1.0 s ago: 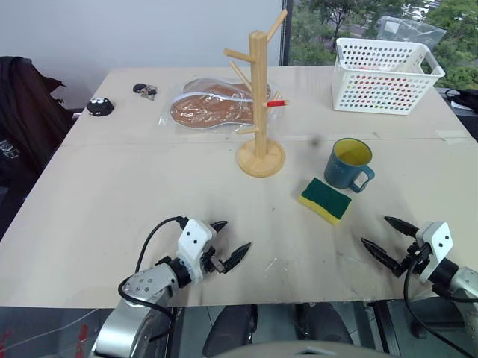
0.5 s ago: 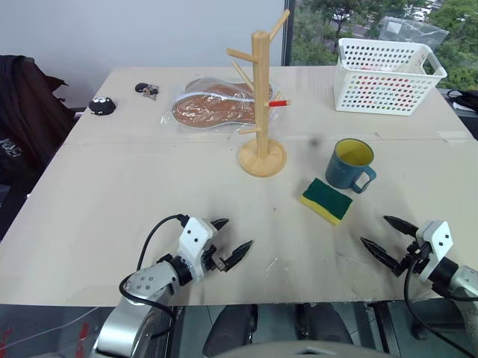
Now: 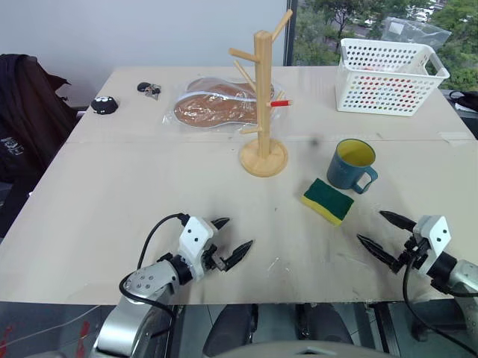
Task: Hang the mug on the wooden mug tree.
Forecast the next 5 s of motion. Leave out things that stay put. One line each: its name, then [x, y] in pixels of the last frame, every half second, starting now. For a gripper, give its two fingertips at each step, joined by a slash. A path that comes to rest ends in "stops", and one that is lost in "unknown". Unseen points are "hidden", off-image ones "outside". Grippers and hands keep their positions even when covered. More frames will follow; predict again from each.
green and yellow sponge: [326, 201] [329, 201] [328, 199] [353, 217] [448, 208] [455, 209] stops
blue mug with yellow interior: [352, 165] [352, 165] [352, 165] [352, 165] [352, 165] [353, 164] [355, 163] [356, 163] [335, 156] [311, 138] [287, 123]
left gripper: [230, 219]/[254, 239] [247, 203]/[265, 236] [253, 198]/[270, 234] [270, 192]/[284, 233] [321, 178]/[334, 220] [311, 173]/[326, 212] [302, 167]/[318, 204] [293, 161]/[311, 196] [270, 156]/[294, 187] [242, 150]/[272, 175] [217, 145]/[254, 165]
right gripper: [356, 234]/[379, 211] [319, 222]/[340, 196] [323, 206]/[331, 198] [350, 226]/[356, 219] [438, 217]/[453, 209] [418, 204]/[439, 195] [394, 191]/[410, 184] [371, 177]/[380, 174] [350, 153]/[356, 148] [321, 123]/[324, 118] [294, 99]/[295, 93]

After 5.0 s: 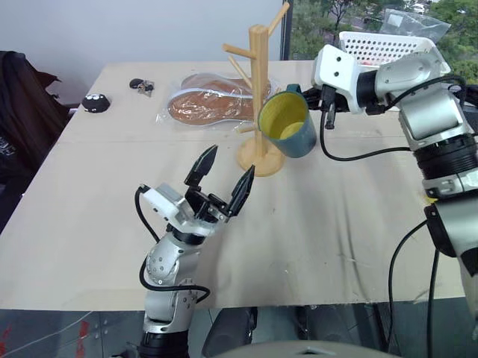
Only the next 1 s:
blue mug with yellow interior: [287, 123] [282, 127] [278, 131]
left gripper: [217, 145]/[254, 165] [223, 165]/[255, 183] [228, 185]/[255, 201]
right gripper: [294, 99]/[295, 93] [307, 133]/[316, 116] [320, 166]/[338, 138]

